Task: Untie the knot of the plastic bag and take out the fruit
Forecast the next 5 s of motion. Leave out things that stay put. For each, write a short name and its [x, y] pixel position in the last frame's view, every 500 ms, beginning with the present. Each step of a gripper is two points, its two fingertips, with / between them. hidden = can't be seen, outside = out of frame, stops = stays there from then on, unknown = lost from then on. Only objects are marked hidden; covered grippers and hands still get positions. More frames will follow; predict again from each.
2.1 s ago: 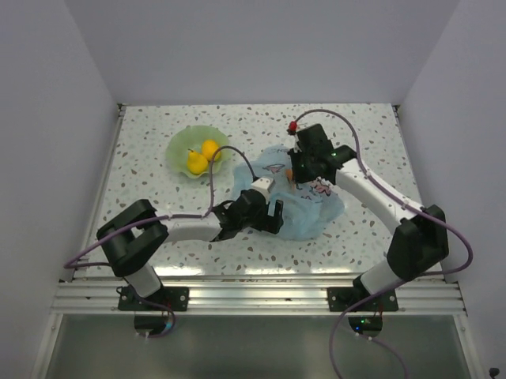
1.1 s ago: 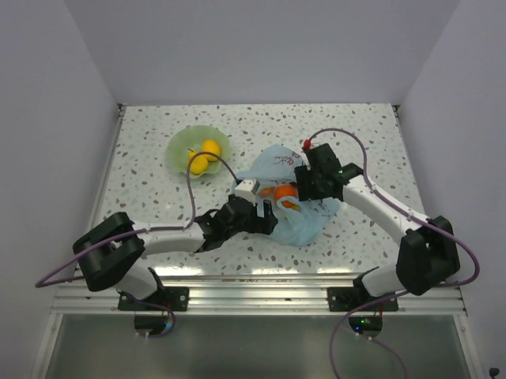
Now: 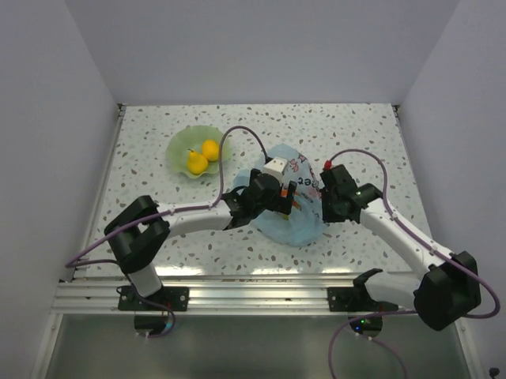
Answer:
orange: [289, 194] [289, 194] [289, 194] [289, 196] [289, 194] [290, 193] [290, 193] [276, 193] [233, 161] [191, 131] [191, 144]
robot's left gripper: [268, 190]/[292, 199] [268, 185]/[293, 195] [260, 187]/[286, 195] [259, 193]/[284, 201] [269, 191]/[294, 198] [275, 188]/[300, 196] [275, 193]/[295, 199] [264, 197]/[284, 205] [243, 169]/[264, 174] [184, 140]/[205, 135] [179, 142]/[200, 138]
robot's right gripper: [326, 218]/[328, 218] [313, 195]/[330, 193] [294, 205]/[309, 202] [304, 214]/[304, 214] [313, 218]/[313, 218] [314, 221]/[314, 221] [314, 220]/[314, 220] [318, 217]/[318, 217] stops

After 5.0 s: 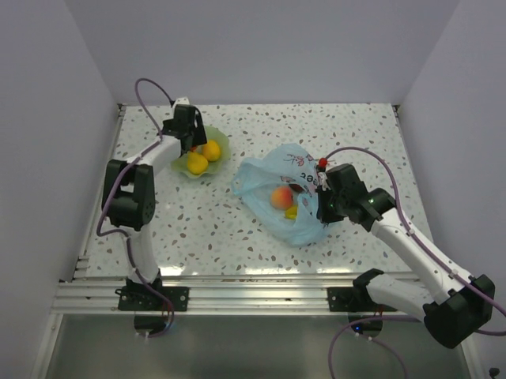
red-yellow peach: [281, 198] [281, 198] [281, 198] [281, 197] [287, 196] [287, 193] [275, 182] [226, 131] [218, 131] [210, 133] [206, 133]
robot's left gripper: [179, 142]/[200, 138] [175, 138]/[201, 134] [234, 167]/[259, 176] [265, 192]/[286, 206] [273, 187]/[294, 203] [276, 187]/[292, 200] [268, 180]/[287, 193] [214, 135]/[236, 138] [197, 128]/[217, 128] [194, 129]/[216, 129] [189, 128]/[216, 128]

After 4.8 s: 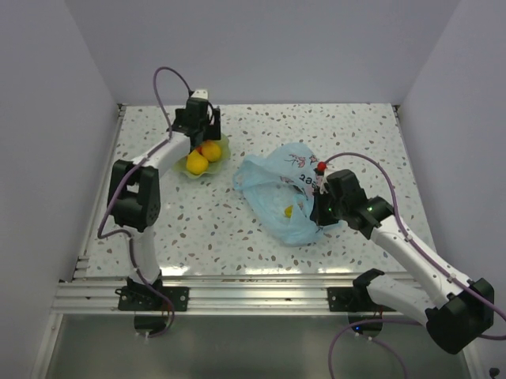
light blue printed plastic bag: [284, 193] [284, 194] [284, 194] [283, 192] [282, 187] [288, 180] [294, 191] [296, 196] [296, 195] [301, 192] [299, 191]
yellow-green starfruit: [289, 211] [289, 211] [293, 210] [293, 210] [293, 205] [295, 199] [296, 200] [298, 202] [304, 204] [309, 200] [300, 193]
robot's left gripper: [189, 132]/[214, 132] [227, 144]/[254, 149] [270, 207]/[292, 219] [285, 231]/[306, 242] [280, 225]/[302, 237] [268, 205]/[293, 212] [264, 209]/[289, 216] [276, 195]/[299, 206] [292, 195]/[306, 215] [300, 185]/[311, 206] [299, 194]/[306, 209]
robot's right gripper: [311, 217]/[311, 217] [313, 221]/[316, 220] [305, 220]/[331, 222] [309, 222]/[333, 231] [318, 217]/[318, 217] [325, 196]/[325, 196] [324, 217]/[324, 217] [326, 233]/[326, 233] [325, 227]/[325, 227] stops

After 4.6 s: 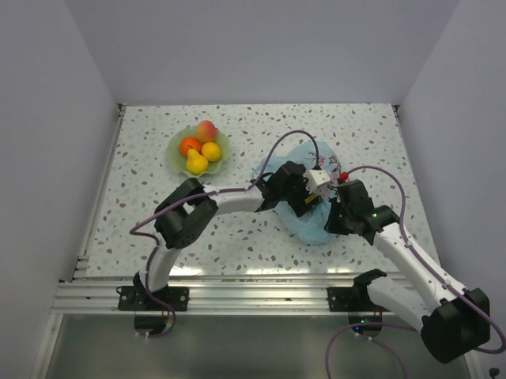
light blue printed plastic bag: [301, 192] [298, 190] [295, 188] [292, 187] [290, 185] [289, 185] [291, 185] [296, 187] [302, 190] stops
yellow-green starfruit: [310, 199] [296, 191] [282, 183] [252, 173] [187, 158] [180, 157] stops
dark purple plum: hidden hidden hidden [293, 182] [293, 182] [293, 182] [293, 182] hidden hidden [292, 188] [289, 215]
robot's left gripper: [301, 187]/[312, 208] [295, 197]/[302, 212] [284, 196]/[293, 211] [235, 161]/[252, 168] [175, 153]/[192, 149] [170, 157]/[195, 151] [203, 152]/[229, 151] [244, 187]/[269, 192] [256, 199]/[279, 205] [263, 211]/[286, 216] [256, 215]/[280, 218]
robot's right gripper: [326, 227]/[326, 227] [325, 227]/[325, 227] [326, 219]/[326, 219] [325, 218]/[325, 218] [322, 215]/[322, 215] [322, 215]/[322, 215] [322, 215]/[322, 215] [305, 186]/[332, 182] [289, 178]/[314, 168] [298, 172]/[298, 172] [295, 179]/[295, 179]

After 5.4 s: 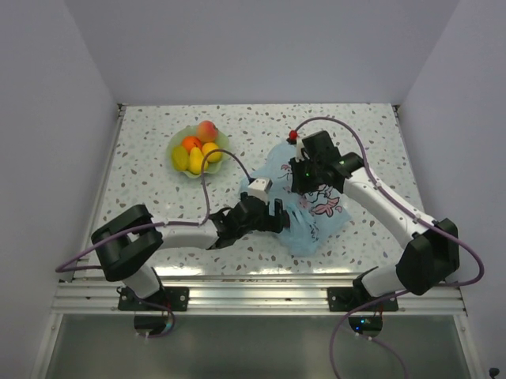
light blue printed plastic bag: [300, 198] [300, 200] [300, 201] [300, 203] [304, 205] [305, 206] [306, 206] [335, 196] [346, 197] stops
dark purple plum: [285, 219] [291, 220] [291, 223] [289, 213] [238, 174] [215, 163] [210, 162] stops
robot's left gripper: [264, 212]/[286, 218] [279, 205]/[298, 218] [284, 215]/[300, 228] [281, 209]/[294, 219] [233, 172]/[250, 175] [198, 158]/[215, 159] [197, 157]/[222, 161] [174, 146]/[204, 145] [108, 173]/[142, 161] [57, 200]/[91, 183] [49, 199]/[86, 184]
robot's right gripper: [293, 189]/[293, 189] [296, 192]/[296, 192] [297, 193]/[297, 193] [300, 192]/[300, 192] [307, 192]/[307, 192] [310, 189]/[310, 189] [311, 189]/[311, 189] [344, 180]/[344, 180] [338, 169]/[368, 175] [395, 169]/[431, 179] [420, 201]/[456, 214]

